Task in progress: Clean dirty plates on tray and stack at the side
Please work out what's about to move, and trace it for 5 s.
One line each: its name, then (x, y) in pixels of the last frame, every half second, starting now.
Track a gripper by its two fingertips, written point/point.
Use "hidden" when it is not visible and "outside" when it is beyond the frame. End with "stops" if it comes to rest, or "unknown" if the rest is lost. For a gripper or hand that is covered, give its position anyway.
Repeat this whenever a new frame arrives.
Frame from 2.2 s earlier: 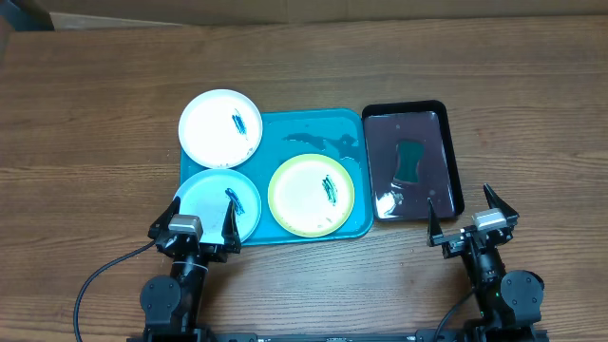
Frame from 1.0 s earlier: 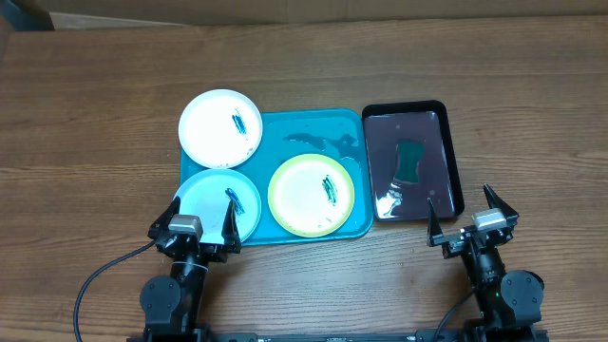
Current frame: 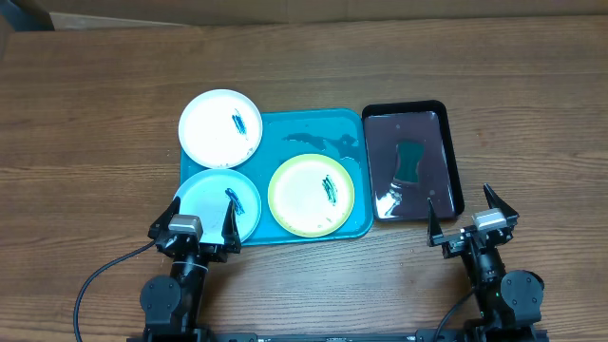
robot's left gripper: (180, 198)/(230, 202) (180, 198)/(230, 202) (180, 198)/(230, 202) (180, 198)/(230, 202) (180, 198)/(230, 202) (180, 198)/(230, 202) (181, 198)/(230, 202) (180, 198)/(230, 202) (181, 198)/(230, 202) (180, 198)/(230, 202) (207, 219)/(250, 226)

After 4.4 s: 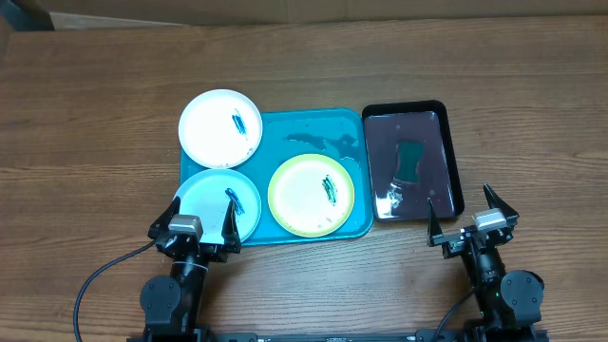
robot's left gripper: (180, 198)/(230, 202) (203, 211)/(247, 218) (205, 191)/(252, 185) (250, 166)/(251, 165) (258, 181)/(274, 179) (257, 185)/(273, 183) (259, 182)/(272, 180) (261, 175)/(272, 174) (260, 172)/(270, 171) (259, 186)/(269, 185) (264, 185)/(275, 184)
robot's right gripper: (430, 200)/(483, 187) (430, 200)/(483, 186) (430, 200)/(483, 186) (430, 200)/(483, 186) (431, 199)/(485, 185) (413, 211)/(460, 191) (435, 180)/(487, 171) (398, 168)/(430, 173) (409, 168)/(443, 175) (411, 152)/(444, 161) (395, 166)/(425, 170)

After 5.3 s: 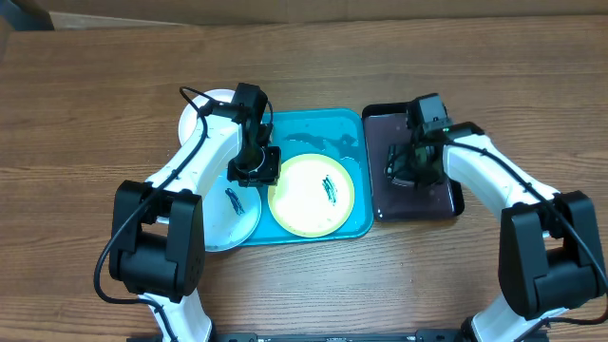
green sponge: (406, 164) (410, 172) (414, 178) (414, 179) (414, 178) (415, 167) stops
robot's right gripper: (392, 171)/(419, 174) (398, 192)/(429, 195) (395, 172)/(424, 173) (400, 173)/(426, 176) (404, 177)/(428, 181) (417, 180)/(417, 180) (413, 157)/(413, 157) stops

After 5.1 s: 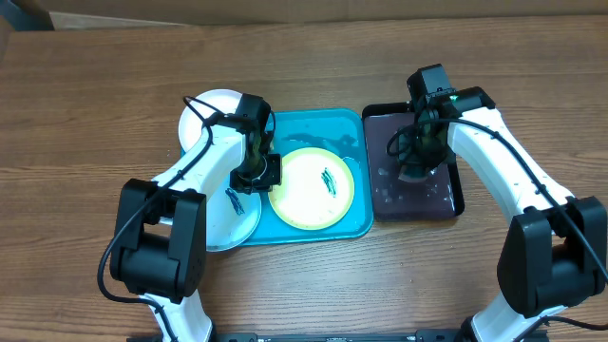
yellow plate: (311, 188) (308, 176) stops
green sponge: (415, 163) (417, 170) (422, 175) (418, 169) (411, 159) (380, 138) (329, 148) (331, 159) (330, 165) stops
robot's left gripper: (269, 189)/(269, 189) (266, 180)/(266, 180) stops
robot's right gripper: (413, 160)/(414, 160) (415, 168)/(415, 168) (422, 173)/(422, 173) (416, 165)/(417, 165) (410, 160)/(410, 160) (373, 127)/(373, 127) (327, 141)/(327, 141) (326, 151)/(326, 151) (329, 158)/(329, 158) stops

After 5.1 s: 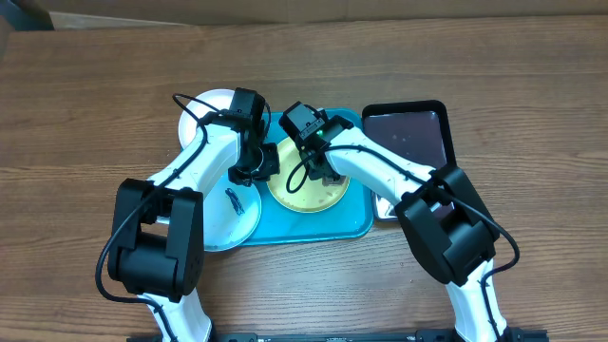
green sponge: (330, 167) (333, 174) (331, 174) (319, 174) (313, 169) (320, 153) (311, 157) (300, 170) (295, 179) (289, 186) (297, 187)
robot's right gripper: (333, 161)/(333, 160) (332, 160)/(332, 160) (326, 161)/(327, 161) (315, 168)/(315, 168) (297, 177)/(297, 177) (326, 153)/(326, 153) (307, 165)/(308, 165) (293, 172)/(293, 172) (292, 182)/(292, 183) (288, 187)/(288, 187) (300, 187)/(300, 187)

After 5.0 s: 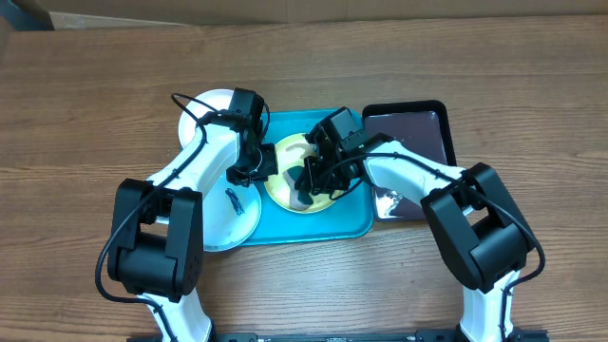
yellow plate: (305, 173) (306, 172) (306, 172) (306, 172) (306, 172) (305, 175) (306, 151) (334, 129) (369, 114) (399, 75) (415, 53)
green sponge: (297, 187) (337, 149) (364, 155) (392, 161) (413, 166) stops
robot's left gripper: (264, 177)/(264, 177) (264, 177)/(265, 177) (265, 177)/(265, 177) (264, 177)/(265, 177) (260, 178)/(268, 177) (265, 179)/(266, 179) (265, 151)/(265, 151) (278, 118)/(279, 118) (324, 102)/(324, 102) (355, 67)/(355, 67) (381, 44)/(381, 44)
robot's right gripper: (300, 187)/(300, 187) (336, 150)/(337, 150) (411, 154)/(411, 154) (415, 162)/(421, 161) (428, 141)/(460, 144) (470, 122)/(516, 136) stops

